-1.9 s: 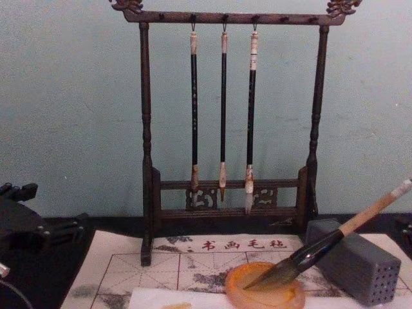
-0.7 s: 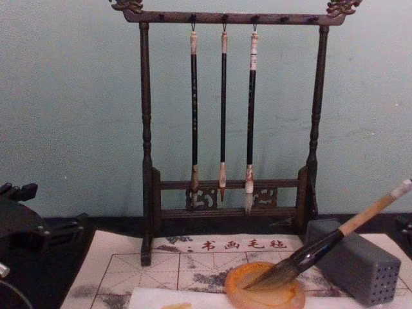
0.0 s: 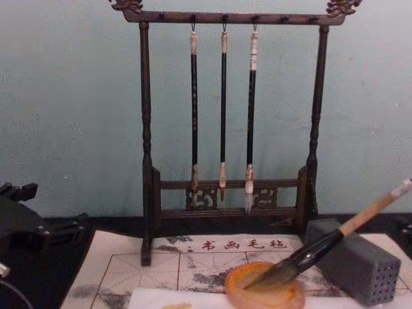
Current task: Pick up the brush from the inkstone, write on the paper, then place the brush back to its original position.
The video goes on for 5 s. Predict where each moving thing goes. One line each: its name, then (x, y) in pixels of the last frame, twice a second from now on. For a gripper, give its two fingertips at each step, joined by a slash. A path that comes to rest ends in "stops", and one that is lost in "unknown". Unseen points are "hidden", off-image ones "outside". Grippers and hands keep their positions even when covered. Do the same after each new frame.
robot's right gripper: (400, 220)/outside (402, 220)/outside (402, 221)/outside (392, 202)/outside (368, 196)/(407, 222) (358, 189)/(391, 223) (358, 182)/(386, 222) (355, 181)/(382, 221) (355, 181)/(383, 222) (359, 188)/(377, 214) (367, 198)/(373, 206)

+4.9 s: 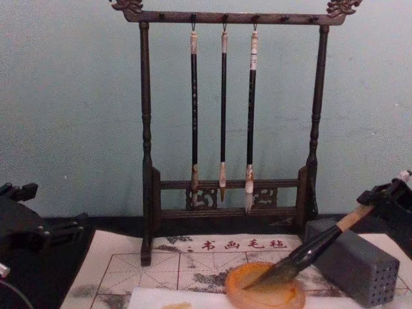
large calligraphy brush with wooden handle: (324, 239) (325, 233) (326, 227) (332, 215) (340, 207) (347, 199) (343, 207) (339, 216) (335, 226) (331, 240) (327, 254)
robot's right gripper: (366, 197)/(373, 207) (367, 198)/(373, 206) (367, 190)/(372, 198) (369, 171)/(375, 178) (371, 160)/(378, 165) (375, 151)/(383, 155) (378, 133)/(386, 136) (371, 126)/(378, 128) (367, 149)/(371, 148) (360, 186)/(363, 181) (346, 205)/(350, 198)

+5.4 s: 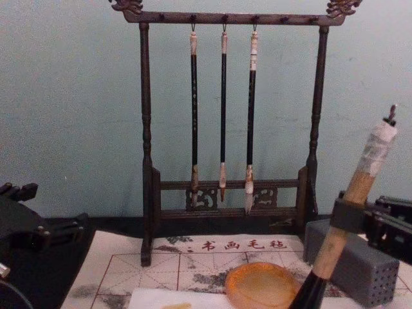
large calligraphy brush with wooden handle: (324, 265) (326, 272) (329, 278) (336, 281) (349, 280) (360, 273) (362, 251) (356, 219) (349, 187) (341, 194) (332, 211)
robot's right gripper: (338, 206)/(341, 200) (332, 212)/(336, 206) (333, 223)/(336, 215) (346, 223)/(349, 215) (361, 221)/(364, 213) (371, 222)/(374, 214) (389, 173)/(392, 168) (398, 105)/(403, 109) (391, 120)/(397, 127) (375, 156)/(381, 164) (371, 176)/(377, 185)

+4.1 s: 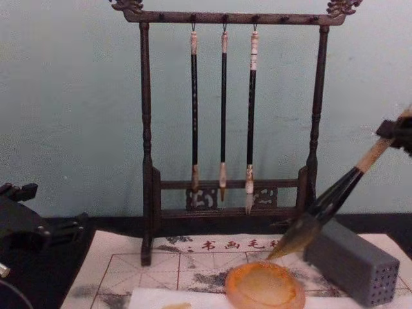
large calligraphy brush with wooden handle: (348, 180) (339, 197) (331, 215) (323, 229) (321, 232) (321, 233) (322, 238) stops
robot's right gripper: (387, 128)/(393, 135) (374, 160)/(380, 168) (370, 180)/(376, 188) (363, 189)/(369, 198) (362, 193)/(368, 201) (362, 193)/(368, 201) (357, 187)/(371, 206) (350, 178)/(378, 216) (350, 177)/(382, 219) (370, 185)/(406, 224) (374, 199)/outside

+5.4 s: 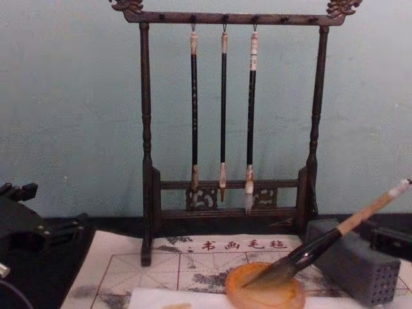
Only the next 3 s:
robot's right gripper: (366, 224)/outside (355, 254)/(405, 234) stops

